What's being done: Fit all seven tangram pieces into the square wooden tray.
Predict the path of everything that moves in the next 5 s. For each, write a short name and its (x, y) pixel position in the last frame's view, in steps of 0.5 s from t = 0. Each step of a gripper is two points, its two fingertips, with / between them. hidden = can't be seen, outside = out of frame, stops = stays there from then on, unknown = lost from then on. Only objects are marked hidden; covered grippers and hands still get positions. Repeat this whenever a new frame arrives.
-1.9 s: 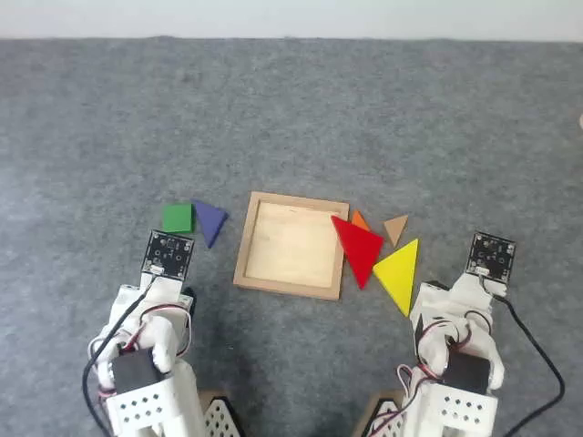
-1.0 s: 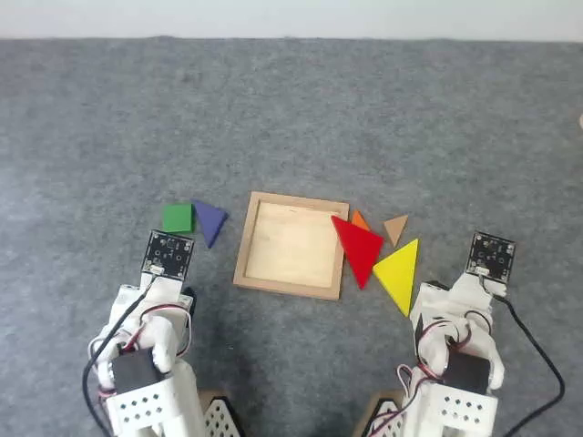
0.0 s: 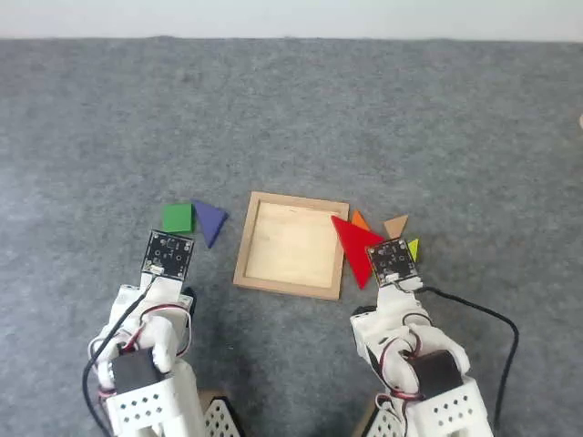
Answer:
square wooden tray: (291, 246) (291, 246) (291, 246) (291, 246) (291, 246) (288, 245) (284, 245) (280, 245) (276, 246) (287, 252) (310, 260)
large red triangle: (359, 248) (359, 248) (359, 248) (359, 248) (355, 248) (332, 250) (314, 252) (297, 254) (281, 257) (291, 261) (315, 271)
right gripper: (393, 284)/(384, 287) (428, 288)/(420, 290) (434, 248)/(424, 249) (412, 237)/(403, 239) (398, 241)/(390, 243) (374, 247)/(366, 249) (354, 249)/(346, 252) (336, 250)/(329, 254) (318, 251)/(311, 256) (338, 263)/(331, 268) (363, 257)/(356, 261)

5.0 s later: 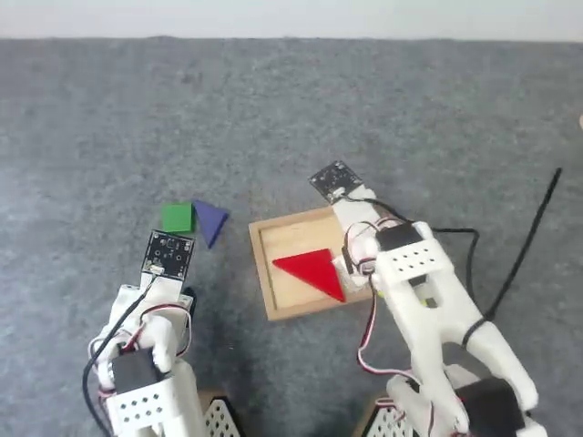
square wooden tray: (310, 260) (296, 267) (281, 274) (308, 270) (328, 269) (314, 278) (297, 283) (295, 284) (283, 288) (281, 290) (288, 289)
large red triangle: (315, 271) (302, 277) (288, 283) (313, 280) (330, 279) (317, 287) (299, 292) (297, 293) (286, 295) (285, 295) (294, 293)
large yellow triangle: (406, 283) (406, 283) (406, 283) (414, 288) (421, 292) (424, 297) stops
orange parallelogram: hidden hidden (366, 229) (372, 229) (377, 229) stops
right gripper: (363, 257)/(356, 261) (346, 269)/(338, 274) (328, 282)/(321, 287) (362, 269)/(355, 273) (384, 262)/(376, 265) (356, 274)/(349, 278) (343, 263)/(336, 268) (357, 258)/(350, 262) (338, 280)/(330, 286) (340, 282)/(333, 287) (349, 258)/(342, 262)

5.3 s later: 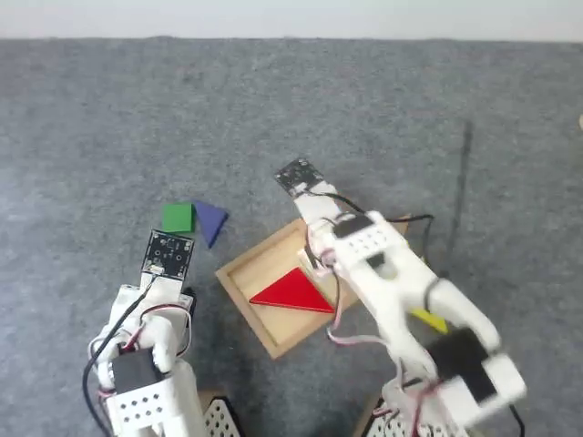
square wooden tray: (288, 289) (307, 263) (327, 250) (333, 248) (324, 248) (318, 249) (318, 249) (302, 253) (294, 254) stops
large red triangle: (294, 293) (309, 269) (330, 255) (338, 251) (324, 250) (315, 250) (315, 250) (298, 254) (290, 256) stops
small tan triangle: (399, 228) hidden hidden (420, 225) stops
right gripper: (330, 248)/(322, 252) (360, 233)/(352, 235) (383, 225)/(374, 226) (368, 242)/(360, 245) (343, 253)/(336, 257) (327, 246)/(320, 250) (342, 246)/(334, 250) (331, 256)/(323, 261) (324, 257)/(317, 262) (343, 252)/(336, 256) (345, 252)/(338, 256)

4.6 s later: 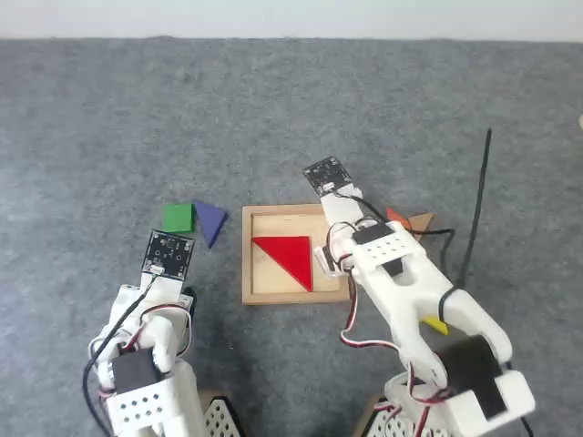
square wooden tray: (294, 254) (294, 254) (294, 254) (294, 254) (294, 254) (291, 254) (282, 253) (282, 253) (282, 253) (282, 253) (280, 248)
large red triangle: (291, 256) (291, 256) (291, 256) (291, 256) (291, 256) (287, 256) (281, 254) (288, 251) (289, 251) (289, 251) (269, 242)
left gripper: (167, 273)/(176, 275) (167, 273)/(178, 274) (199, 264)/(233, 266) (230, 255)/(289, 257) (244, 252)/(310, 259) (227, 256)/(278, 267) (207, 248)/(252, 255) (221, 219)/(261, 225) (237, 226)/(276, 239) (266, 249)/(303, 267) (239, 244)/(276, 261)
right gripper: (346, 251)/(339, 255) (345, 252)/(338, 256) (352, 250)/(345, 254) (359, 249)/(351, 252) (362, 249)/(355, 252) (355, 250)/(348, 253) (339, 249)/(332, 252) stops

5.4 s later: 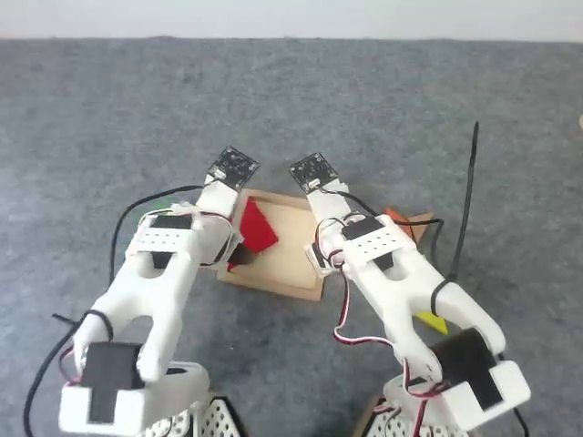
square wooden tray: (279, 244) (278, 244) (278, 244) (282, 245) (300, 249) (319, 252) (328, 253) stops
large red triangle: (252, 235) (252, 235) (252, 235) (255, 236) (273, 243) (291, 250) (300, 253) stops
left gripper: (217, 240)/(253, 257) (197, 232)/(241, 236) (178, 223)/(229, 214) (162, 216)/(220, 198) (163, 217)/(220, 200) (164, 217)/(221, 201) (165, 215)/(220, 200) (165, 209)/(219, 197) (162, 205)/(217, 193) stops
right gripper: (336, 249)/(329, 252) (337, 249)/(330, 253) (339, 249)/(331, 253) (343, 249)/(335, 253) (357, 247)/(350, 251) (371, 245)/(364, 249) (398, 252)/(389, 256) (433, 266)/(421, 269) (418, 288)/(401, 298) (412, 287)/(393, 297) (410, 283)/(388, 290)

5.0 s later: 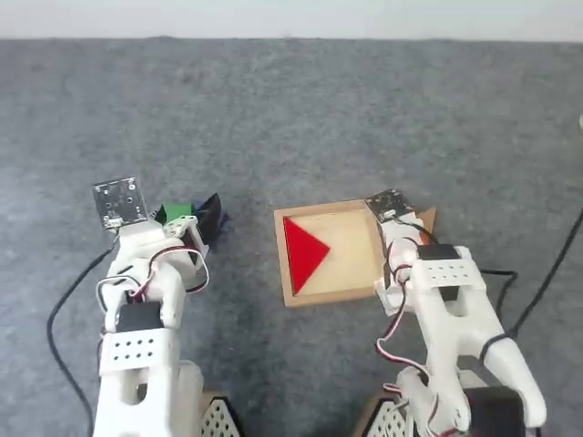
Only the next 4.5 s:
large yellow triangle: hidden (421, 295) (418, 288) (383, 260) (348, 233) (327, 218) (327, 221) stops
left gripper: (162, 205)/(217, 193) (162, 205)/(217, 193) (162, 205)/(217, 193) (162, 205)/(217, 193) (162, 205)/(217, 193) (162, 205)/(217, 194) (163, 206)/(218, 195) (164, 207)/(218, 196) (178, 214)/(232, 206) (183, 216)/(237, 209)
right gripper: (410, 283)/(388, 290) (413, 283)/(394, 289) (415, 273)/(404, 277) (382, 249)/(374, 257) (349, 224)/(345, 237) (342, 208)/(339, 223) (375, 204)/(368, 218) (408, 200)/(397, 212) (414, 218)/(399, 229) (411, 221)/(395, 229)

